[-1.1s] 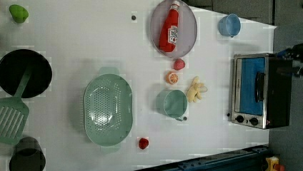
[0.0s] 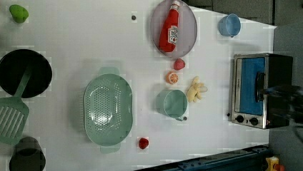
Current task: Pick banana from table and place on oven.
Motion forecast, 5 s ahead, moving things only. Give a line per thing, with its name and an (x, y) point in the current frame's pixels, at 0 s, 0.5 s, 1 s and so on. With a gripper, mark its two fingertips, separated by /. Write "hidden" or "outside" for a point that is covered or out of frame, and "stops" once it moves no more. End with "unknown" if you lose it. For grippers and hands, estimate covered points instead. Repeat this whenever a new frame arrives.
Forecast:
peeled yellow toy banana: (196, 90) (196, 90) (196, 90) (196, 90) (196, 90) (198, 88) (238, 81) (278, 75) (295, 77) (297, 88) (298, 90)
black robot gripper: (260, 92)/(272, 112) (221, 87)/(234, 103) (202, 84)/(214, 98) (194, 85)/(205, 98) (189, 91)/(198, 100) (192, 91)/(199, 97) (232, 84)/(239, 92) (272, 78)/(280, 87) (290, 78)/(299, 88) (292, 88)/(300, 97) (294, 90)/(301, 99)

